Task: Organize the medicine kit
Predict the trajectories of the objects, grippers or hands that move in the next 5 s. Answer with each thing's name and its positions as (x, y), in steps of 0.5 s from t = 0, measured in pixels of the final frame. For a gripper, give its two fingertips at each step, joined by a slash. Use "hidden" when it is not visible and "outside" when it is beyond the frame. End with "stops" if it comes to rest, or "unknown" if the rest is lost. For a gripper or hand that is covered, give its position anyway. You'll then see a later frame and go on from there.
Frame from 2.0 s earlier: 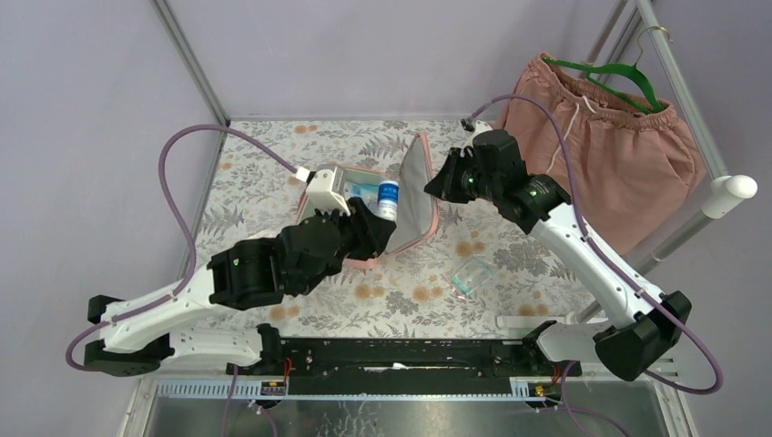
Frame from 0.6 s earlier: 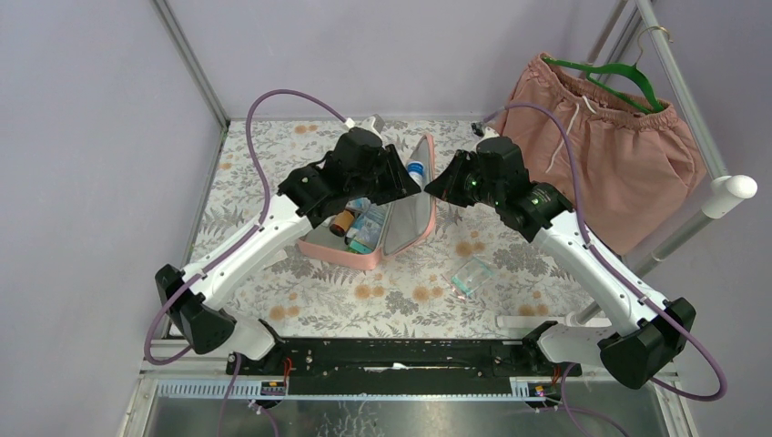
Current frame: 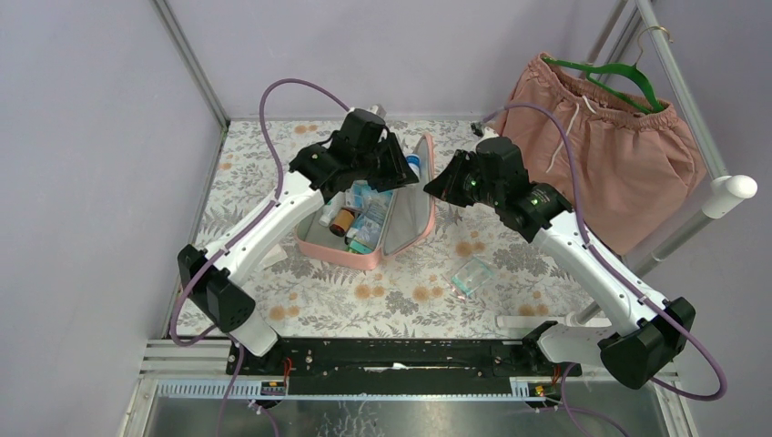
white bottle with blue label: (413, 169) (414, 168) (411, 171) (404, 172) (387, 201) (381, 256) (398, 296) stops
robot's left gripper: (405, 182)/(414, 178) (409, 181)/(417, 178) (406, 187)/(413, 185) (394, 190)/(401, 190) (378, 207)/(385, 208) (369, 278)/(375, 281) (384, 302)/(394, 308) (370, 300)/(400, 311) (379, 311)/(412, 313) (375, 309)/(403, 310) (388, 308)/(407, 309)
robot's right gripper: (427, 188)/(428, 188) (425, 189)/(426, 190) (424, 190)/(425, 190) (423, 190)/(424, 190) (427, 193)/(428, 193) (452, 182)/(453, 182) (455, 185)/(456, 185) (453, 188)/(455, 188) stops

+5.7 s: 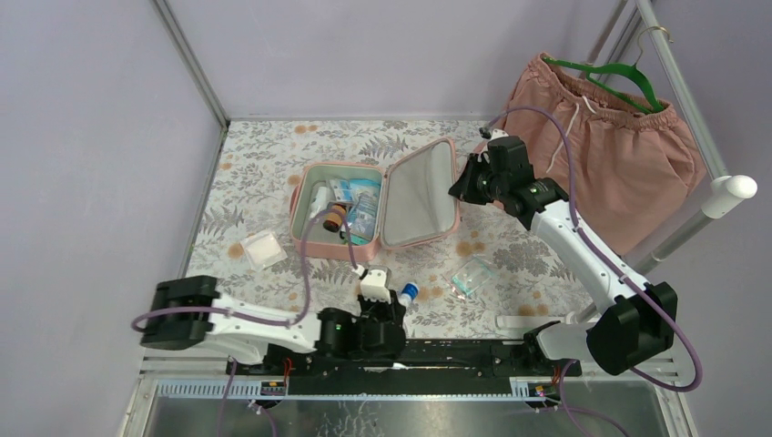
white bottle with blue label: (405, 298) (399, 248) (394, 200) (399, 187) (404, 175) (404, 171) (406, 169) (409, 168) (412, 171) (417, 173) (420, 174)
robot's left gripper: (396, 308)/(405, 309) (396, 271)/(405, 272) (377, 206)/(386, 206) (384, 190)/(392, 191) (389, 175)/(398, 175) (388, 173)/(396, 173) (390, 166)/(398, 166) (396, 167)/(403, 167) (400, 169)/(407, 169) (410, 166)/(416, 165) (416, 169)/(422, 168)
robot's right gripper: (452, 191)/(453, 192) (447, 195)/(449, 195) (438, 172)/(439, 172) (429, 169)/(430, 169) (429, 169)/(430, 170) stops

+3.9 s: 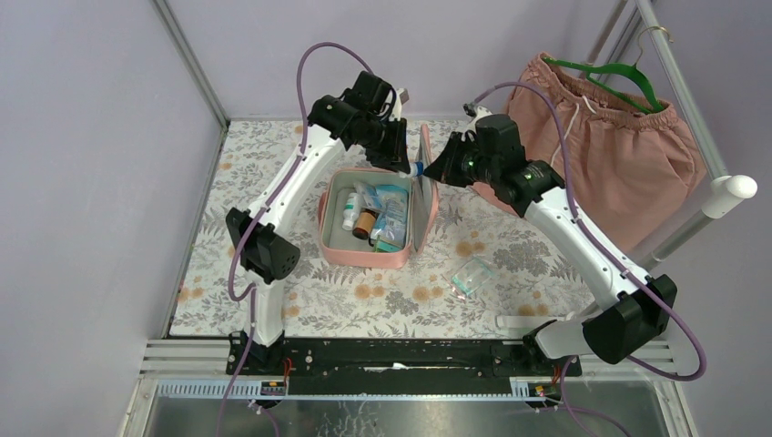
white bottle with blue label: (411, 170) (415, 172) (420, 174) (421, 174) (422, 172) (424, 170) (426, 168) (430, 173) (435, 178) (442, 183) (448, 189)
robot's left gripper: (399, 170)/(406, 170) (407, 166)/(414, 165) (415, 169)/(421, 167) (414, 175)/(420, 175) (414, 175)/(420, 175) (416, 168)/(422, 168) (418, 169)/(423, 168) (423, 170)/(428, 169) (429, 175)/(434, 173) (440, 185)/(446, 184) (443, 207)/(450, 207)
robot's right gripper: (426, 172)/(427, 173) (421, 173)/(422, 174) (426, 175)/(427, 175) (431, 176)/(432, 176) (441, 174)/(442, 174) (442, 174)/(443, 173) (440, 174)/(442, 174) (435, 176)/(436, 176) (441, 178)/(443, 178) (452, 183)/(454, 184) (456, 189)/(458, 189)

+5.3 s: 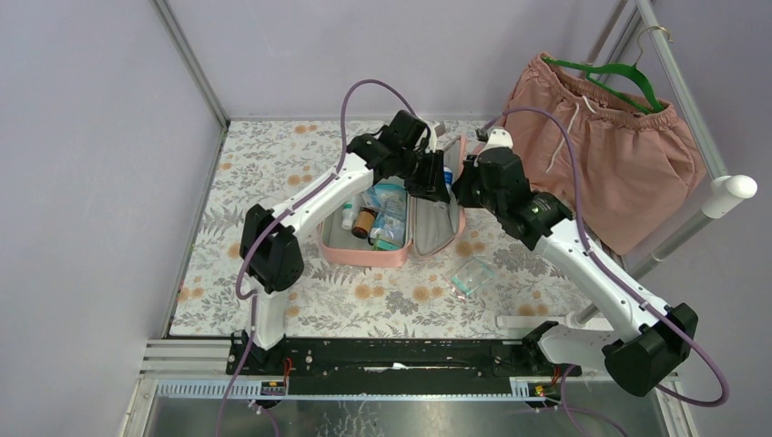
white bottle with blue label: (448, 182) (448, 176) (451, 173) (430, 161) (393, 170) (391, 235) (388, 235) stops
pink zippered medicine case: (391, 209) (391, 210) (391, 211) (384, 210) (371, 207) (369, 206) (379, 208) (387, 210) (388, 208) (385, 203) (385, 203)
robot's left gripper: (441, 199)/(448, 199) (438, 192)/(447, 192) (446, 190)/(454, 189) (434, 181)/(441, 180) (367, 147)/(376, 145) (358, 168)/(366, 166) (363, 201)/(380, 199) (378, 212)/(398, 212) (378, 216)/(398, 218) (372, 221)/(392, 222) (379, 227)/(395, 228)
robot's right gripper: (454, 187)/(455, 187) (447, 193)/(448, 193) (459, 196)/(460, 197) (450, 187)/(451, 188) (404, 172)/(405, 172) (401, 170)/(402, 170) (443, 185)/(445, 185) (456, 200)/(458, 201) (459, 190)/(460, 190) (444, 175)/(445, 175) (443, 176)/(444, 176)

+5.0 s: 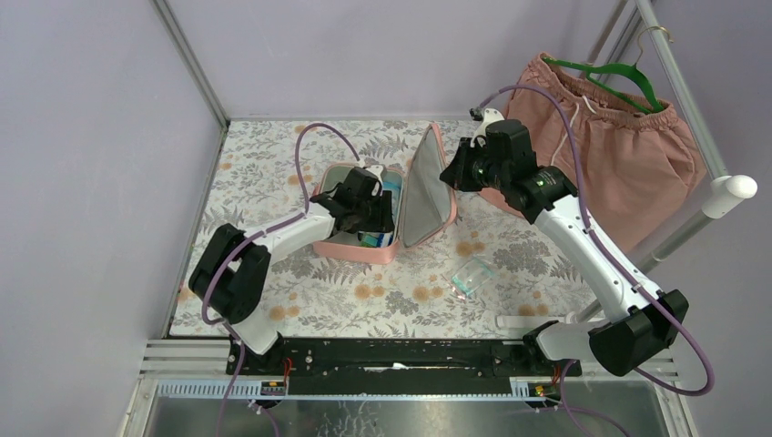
white bottle with blue label: (385, 234) (384, 234) (381, 226) (387, 196) (402, 168) (411, 162) (416, 159) (418, 163) (419, 165) hidden hidden
robot's left gripper: (378, 226)/(395, 228) (384, 232)/(395, 233) (382, 216)/(390, 217) (389, 171)/(398, 171) (397, 152)/(403, 152) (406, 143)/(412, 141) (407, 143)/(414, 141) (410, 149)/(417, 147) (414, 151)/(422, 150) (416, 156)/(424, 156) (419, 162)/(427, 163)
robot's right gripper: (443, 176)/(444, 176) (442, 177)/(444, 177) (443, 180)/(444, 180) (436, 180)/(438, 180) (430, 179)/(432, 180) stops

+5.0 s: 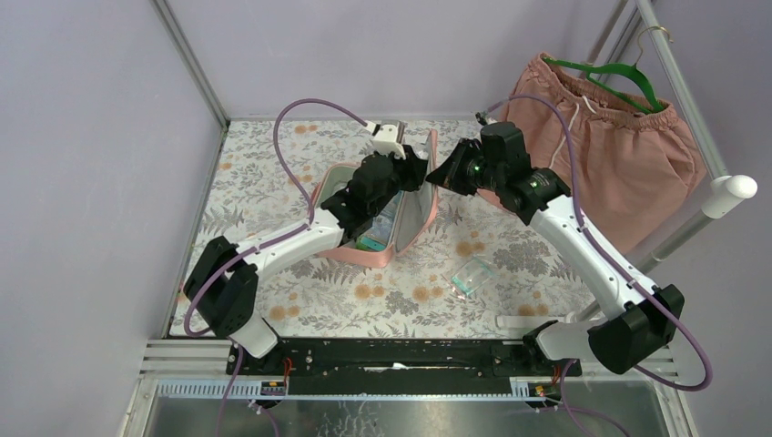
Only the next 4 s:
robot's left gripper: (419, 162)/(427, 163) (421, 167)/(429, 169) (422, 174)/(430, 176) (420, 182)/(428, 185) (416, 198)/(424, 202) (399, 191)/(420, 199) (390, 174)/(417, 183) (302, 219)/(333, 210) (265, 251)/(289, 236)
robot's right gripper: (428, 178)/(429, 179) (429, 178)/(430, 179) (430, 179)/(432, 180) (430, 180)/(431, 181) (429, 180)/(430, 181) (425, 176)/(426, 176) (429, 171)/(430, 172) (443, 157)/(444, 157) (436, 161)/(438, 161)

